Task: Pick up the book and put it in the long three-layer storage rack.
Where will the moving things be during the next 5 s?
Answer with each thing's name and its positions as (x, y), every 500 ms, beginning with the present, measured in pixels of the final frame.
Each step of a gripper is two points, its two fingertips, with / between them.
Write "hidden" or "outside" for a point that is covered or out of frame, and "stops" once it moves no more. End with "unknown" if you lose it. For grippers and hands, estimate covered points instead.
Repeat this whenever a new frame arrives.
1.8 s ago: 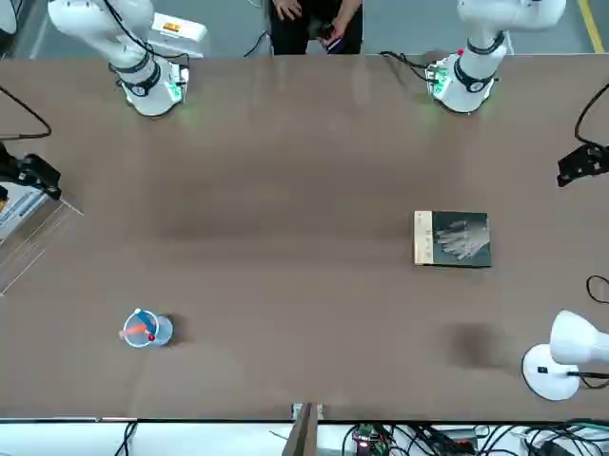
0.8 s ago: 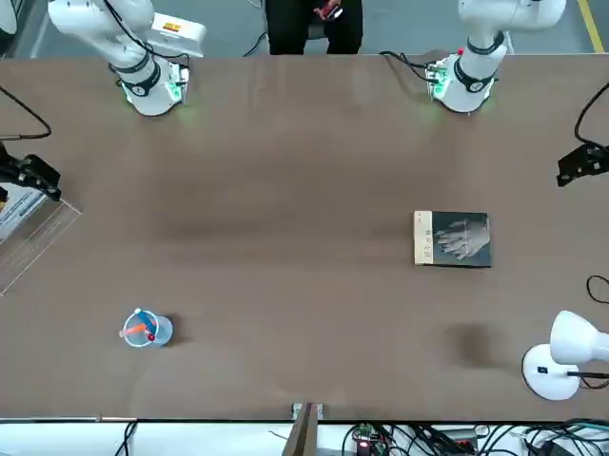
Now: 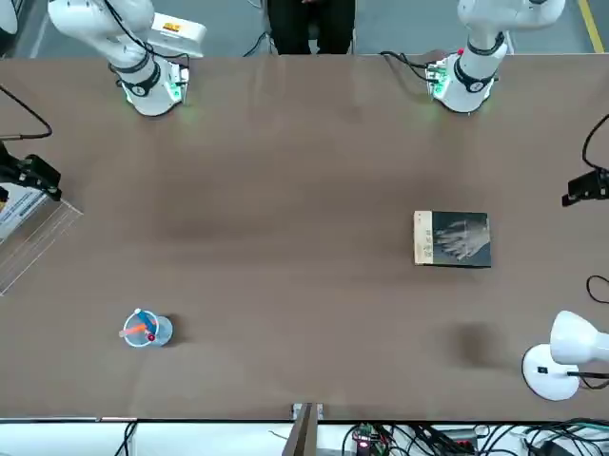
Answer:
right gripper: (563, 205)/(607, 214) (554, 213)/(594, 225) (546, 222)/(578, 237) (539, 231)/(561, 248) (530, 234)/(548, 252) (520, 237)/(533, 254) (510, 237)/(517, 252) (506, 241)/(510, 253) (501, 244)/(505, 254) (497, 245)/(500, 255) (494, 246)/(496, 255)

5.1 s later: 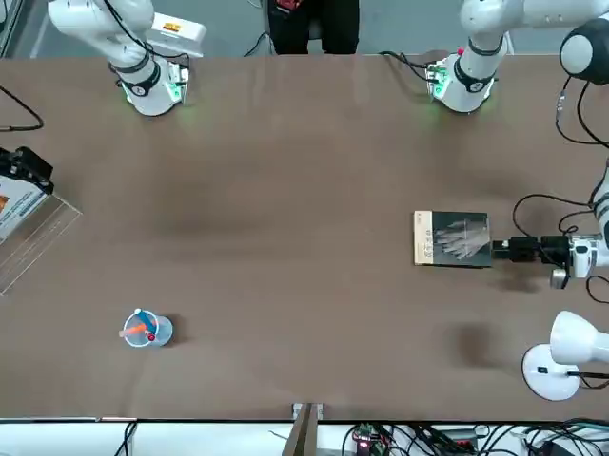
dark green book with hands on cover: (452, 238) (452, 238) (452, 238) (452, 238) (452, 238) (452, 238) (450, 238) (448, 237) (448, 237) (450, 240) (440, 239)
left gripper: (51, 194)/(0, 195) (50, 195)/(0, 196) (49, 194)/(0, 195) (49, 194)/(0, 195) (49, 194)/(0, 194) (52, 192)/(0, 193) (56, 191)/(4, 192) (60, 191)/(10, 191) (65, 190)/(14, 192) (67, 188)/(18, 190) (69, 186)/(20, 188)
right gripper: (493, 246)/(495, 255) (488, 246)/(491, 255) (485, 247)/(487, 255) (481, 248)/(484, 256) (477, 248)/(480, 256) (474, 250)/(478, 256) (472, 251)/(475, 256) (470, 252)/(473, 256) (470, 252)/(473, 256) (474, 255)/(476, 258) (464, 256)/(466, 260)

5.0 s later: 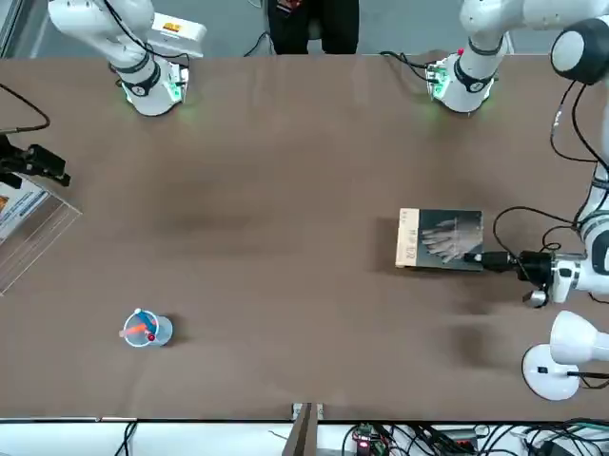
dark green book with hands on cover: (440, 239) (408, 238) (387, 243) (351, 245) (299, 240) (269, 239) (257, 240) (246, 240) (236, 240) stops
left gripper: (69, 186)/(20, 188) (65, 186)/(16, 188) (65, 186)/(16, 188) (68, 187)/(19, 189) (71, 194)/(24, 197) (71, 194)/(24, 197) (86, 200)/(43, 203) (101, 206)/(63, 210) (112, 212)/(80, 217) (110, 217)/(93, 223) (114, 221)/(108, 230)
right gripper: (464, 256)/(466, 260) (435, 258)/(437, 262) (414, 262)/(417, 266) (380, 265)/(383, 268) (328, 260)/(331, 263) (301, 258)/(304, 261) (289, 258)/(292, 261) (278, 257)/(280, 260) (268, 256)/(270, 259) stops

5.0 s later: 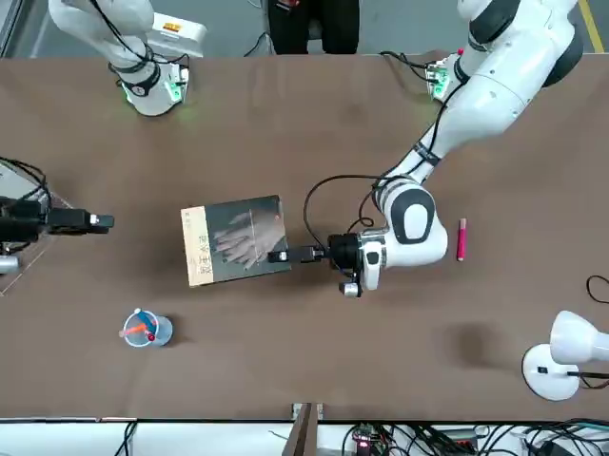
left gripper: (114, 221)/(108, 230) (118, 229)/(126, 237) (107, 237)/(124, 245) (120, 243)/(139, 249) (135, 247)/(154, 252) (156, 242)/(171, 247) (178, 237)/(187, 242) (196, 231)/(198, 237) (205, 226)/(205, 232) stops

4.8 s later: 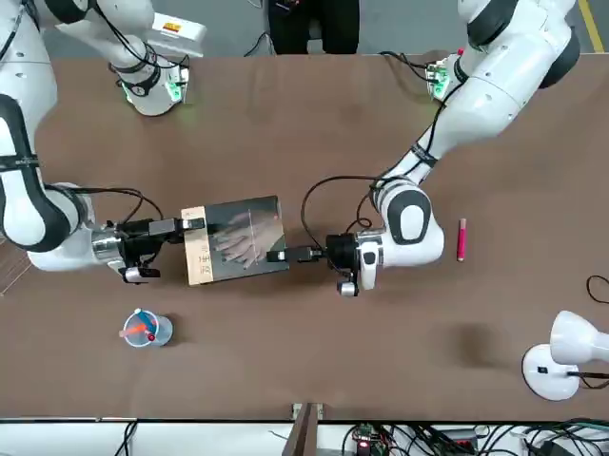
dark green book with hands on cover: (235, 240) (237, 240) (239, 240) (242, 239) (214, 242) (183, 245) (139, 246) (96, 244) (64, 237) (31, 229) (5, 225)
left gripper: (205, 223)/(203, 229) (212, 223)/(210, 228) (220, 223)/(218, 227) (227, 222)/(226, 226) (200, 224)/(198, 228) (169, 227)/(167, 230) (125, 229)/(123, 232) (88, 229)/(87, 233) outside outside outside
right gripper: (266, 256)/(268, 258) (268, 257)/(271, 258) (270, 259)/(273, 258) (271, 261)/(276, 257) (269, 260)/(273, 256) (269, 260)/(273, 257) (278, 267)/(286, 265) (306, 273)/(330, 276) (355, 273)/(385, 276) (405, 273)/(440, 276) (447, 274)/(485, 278)

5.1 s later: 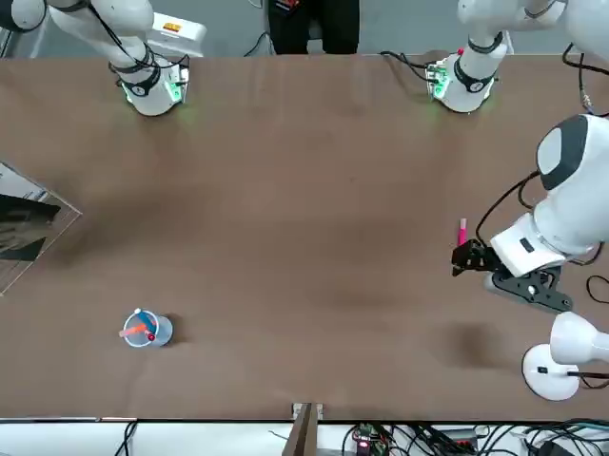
right gripper: (453, 275)/(491, 278) (485, 278)/(523, 281) (501, 271)/(546, 277) (505, 256)/(551, 264) (518, 235)/(565, 241) (528, 218)/(576, 223) (536, 204)/(585, 208) (540, 199)/(588, 202) stops

